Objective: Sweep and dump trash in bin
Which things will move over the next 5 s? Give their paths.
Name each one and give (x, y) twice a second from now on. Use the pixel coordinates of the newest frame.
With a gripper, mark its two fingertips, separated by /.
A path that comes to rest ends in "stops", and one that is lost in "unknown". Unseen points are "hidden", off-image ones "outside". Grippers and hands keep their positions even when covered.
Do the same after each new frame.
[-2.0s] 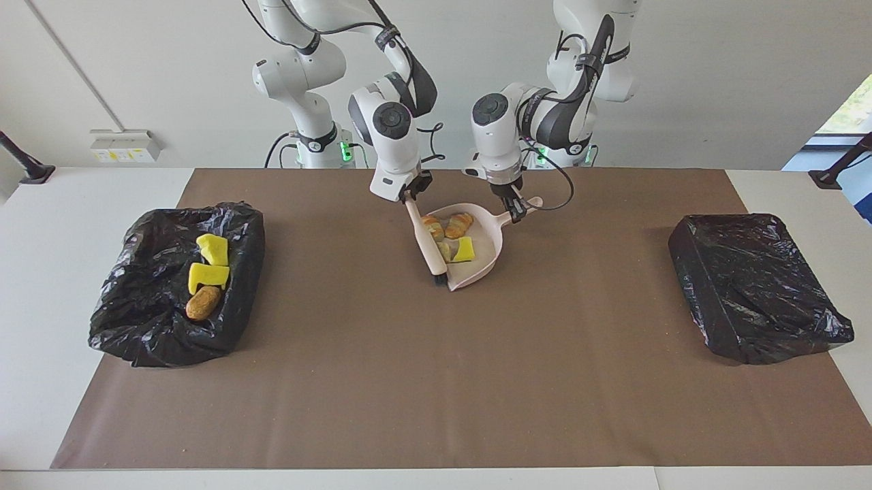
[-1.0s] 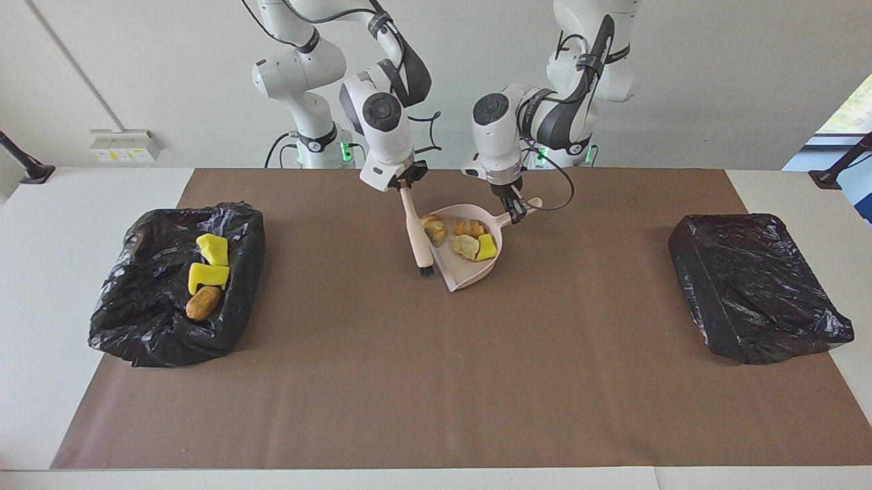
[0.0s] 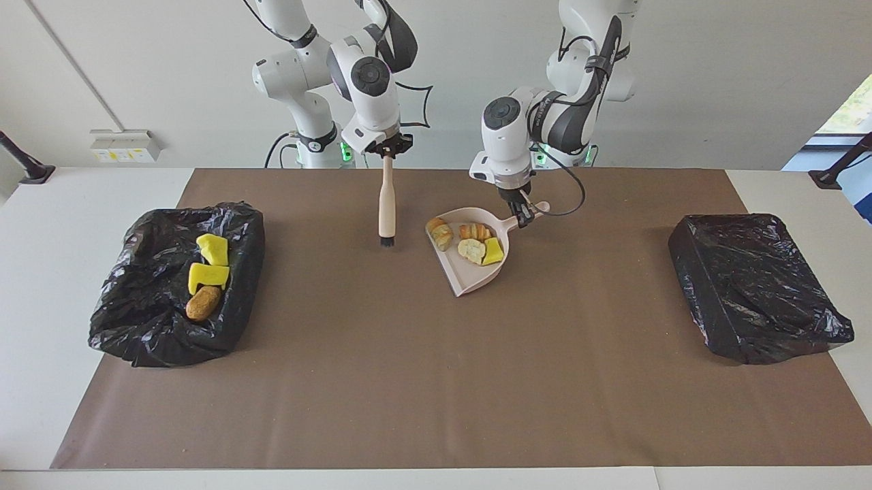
beige hand brush with black bristles: (387, 199) (397, 199) (419, 199) (433, 203) stops
pink dustpan: (473, 246) (551, 258) (664, 266) (765, 270) (809, 272) (829, 268) (840, 256) (844, 245) (843, 238) (840, 234) (833, 234)
oblong golden bread piece: (439, 233) (511, 240) (615, 249) (710, 255) (753, 259) (762, 262) (753, 264) stops
striped croissant piece: (474, 231) (551, 243) (658, 250) (755, 252) (799, 253) (808, 248) (811, 238) (798, 236) (766, 244) (756, 246) (756, 246)
pale round bread piece: (471, 250) (549, 264) (664, 271) (768, 272) (811, 272) (819, 269) (823, 259) (820, 252) (784, 259) (771, 263) (771, 263)
yellow sponge wedge: (492, 252) (572, 267) (692, 274) (800, 274) (845, 273) (852, 268) (855, 255) (857, 246) (834, 245) (826, 241) (813, 241)
robot's left gripper: (518, 218)/(524, 227) (588, 236)/(595, 246) (727, 233)/(738, 243) (827, 227)/(843, 236) outside outside outside outside outside outside outside
robot's right gripper: (384, 156)/(393, 156) (388, 156)/(398, 156) (422, 157)/(431, 157) (431, 165)/(439, 164) (428, 170)/(437, 170) (418, 171)/(449, 170) (386, 191)/(422, 191) (319, 198)/(360, 200) (265, 196)/(308, 200) (239, 198)/(280, 205) (221, 191)/(265, 193)

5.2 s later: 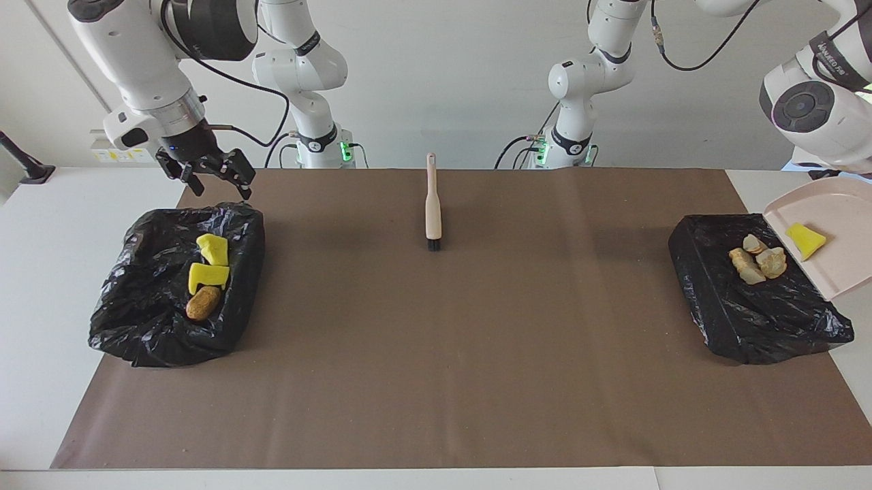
pink dustpan: (830, 234) (820, 233) (826, 224) (827, 221) (770, 240) (686, 258) (598, 279) (510, 307) (453, 333) (444, 347) (440, 350)
yellow sponge wedge: (807, 241) (793, 240) (781, 236) (773, 246) hidden (773, 246) stops
robot's left gripper: outside outside outside outside (832, 177)/(846, 186) (734, 202)/(748, 210) (625, 219)/(639, 224) (510, 246)/(523, 248) (441, 280)/(455, 279) (435, 289)/(448, 289) (427, 293)/(450, 293)
robot's right gripper: (203, 193)/(246, 197) (200, 191)/(245, 193) (194, 178)/(241, 180) (200, 175)/(247, 176) stops

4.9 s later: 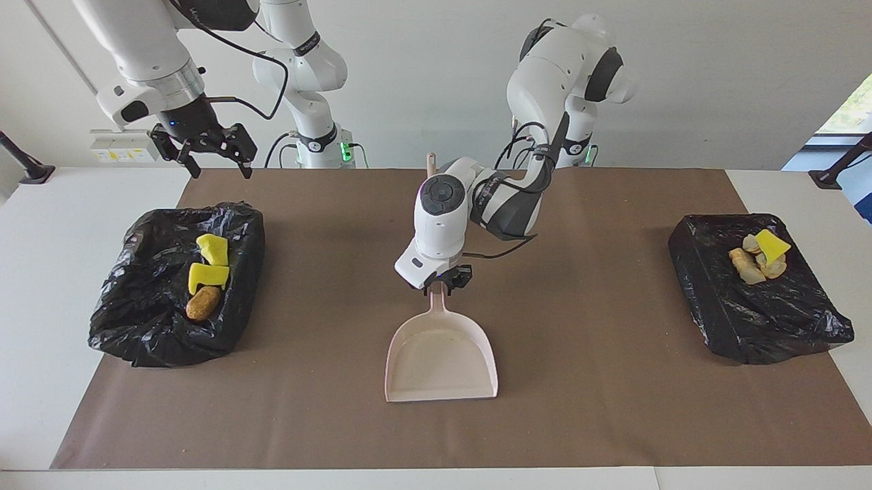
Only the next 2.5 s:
robot's left gripper: (428, 293)/(448, 292) (462, 289)/(505, 288) (571, 239)/(621, 240) (661, 164)/(714, 168) (678, 146)/(731, 149) (676, 146)/(730, 149)

